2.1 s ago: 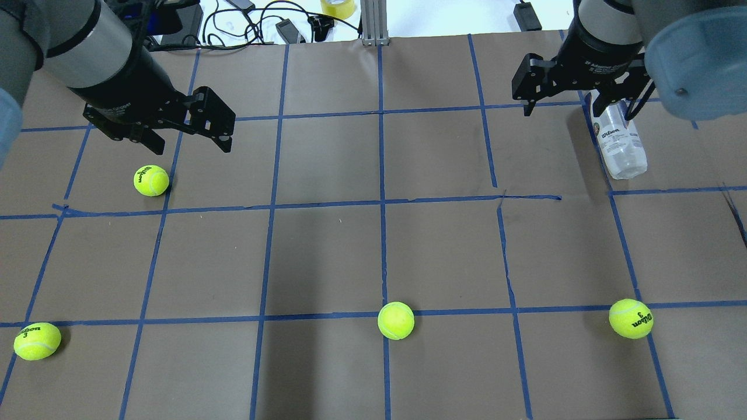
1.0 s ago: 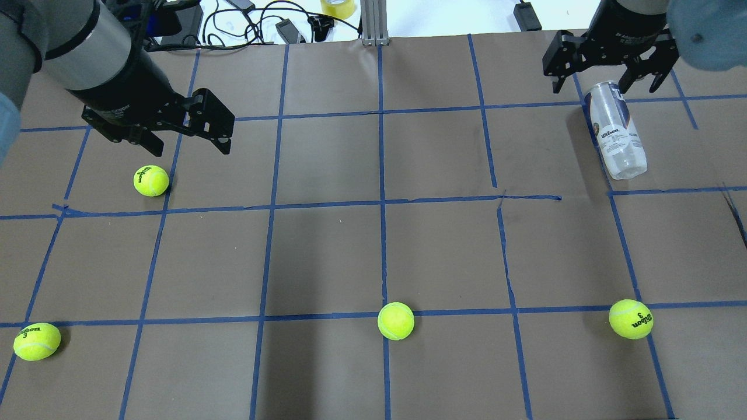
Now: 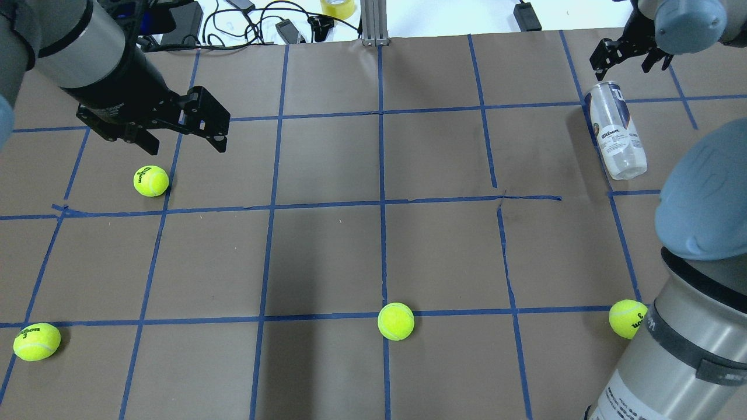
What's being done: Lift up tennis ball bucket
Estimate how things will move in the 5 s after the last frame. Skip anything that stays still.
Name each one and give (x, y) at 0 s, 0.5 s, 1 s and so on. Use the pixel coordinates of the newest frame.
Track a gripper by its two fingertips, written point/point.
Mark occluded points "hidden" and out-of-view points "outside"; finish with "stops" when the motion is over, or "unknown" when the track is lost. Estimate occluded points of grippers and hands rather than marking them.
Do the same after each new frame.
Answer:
clear tennis ball can: (616, 129) (616, 129) (616, 129) (616, 128) (615, 123) (600, 117) (550, 116) (450, 118) (393, 144) (370, 151) (354, 160)
robot's right gripper: (602, 74)/(645, 67) (590, 94)/(628, 86) (584, 100)/(620, 92) (584, 101)/(616, 93) (584, 88)/(615, 81) (558, 88)/(588, 79) (478, 84)/(501, 66) (398, 104)/(414, 79) (337, 143)/(344, 114) (315, 161)/(316, 130) (304, 174)/(301, 143)

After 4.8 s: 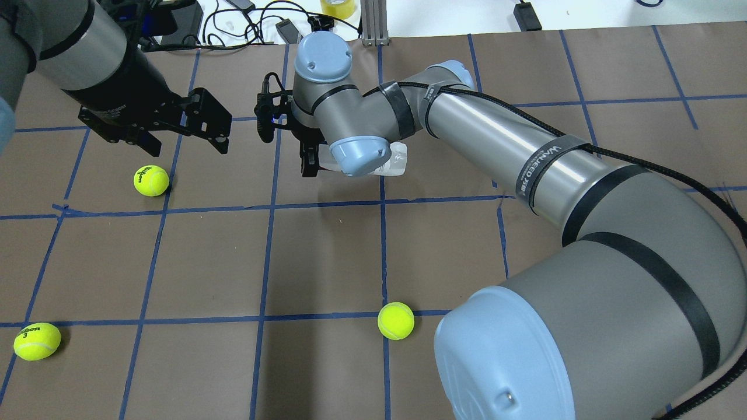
clear tennis ball can: (360, 157) (344, 165) (334, 170) (334, 170) (334, 170) (334, 170) (334, 170) (334, 170) (334, 170) (337, 169) (340, 166)
robot's left gripper: (162, 151)/(223, 147) (160, 152)/(222, 148) (161, 151)/(223, 147) (163, 152)/(224, 148) (182, 141)/(239, 136) (227, 138)/(273, 130) (243, 137)/(280, 127) (260, 142)/(291, 132) (280, 163)/(304, 147) (297, 168)/(316, 149) (310, 160)/(315, 155)
robot's right gripper: (307, 170)/(305, 139) (295, 180)/(293, 144) (314, 162)/(315, 125) (348, 127)/(356, 91) (403, 93)/(418, 58) (483, 78)/(507, 48) (515, 69)/(558, 50) (514, 67)/(572, 49) (503, 62)/(563, 49) (514, 55)/(577, 48) (518, 66)/(579, 60)

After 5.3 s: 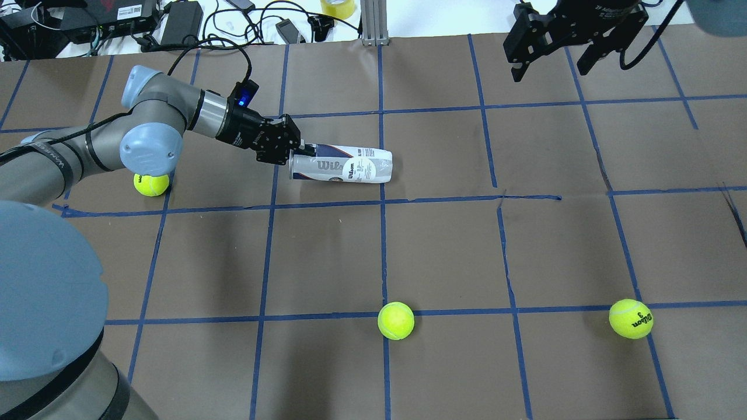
clear tennis ball can: (340, 163) (338, 153) (332, 133) (317, 117) (298, 112) (311, 116) (317, 118) stops
robot's left gripper: (311, 155)/(313, 152) (316, 136)/(317, 134) (318, 109)/(320, 107) (304, 93)/(306, 92) (305, 95)/(308, 95) (323, 107)/(326, 107) (332, 112)/(335, 112) (320, 107)/(347, 108) (303, 83)/(353, 83) (272, 98)/(330, 97) (210, 136)/(272, 132)
robot's right gripper: (517, 76)/(578, 70) (522, 75)/(586, 73) (523, 79)/(587, 79) (521, 81)/(585, 81) (521, 82)/(585, 82) (521, 87)/(585, 87) stops

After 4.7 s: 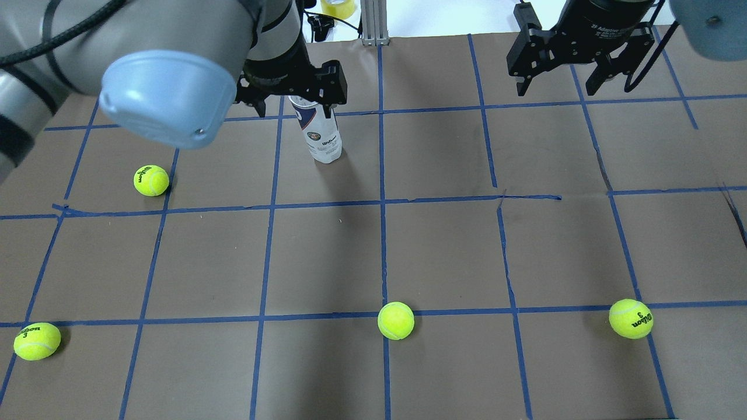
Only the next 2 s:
robot's left gripper: (254, 125)/(314, 124) (179, 124)/(241, 119) (165, 118)/(227, 111) (177, 121)/(238, 116) (179, 121)/(240, 116)

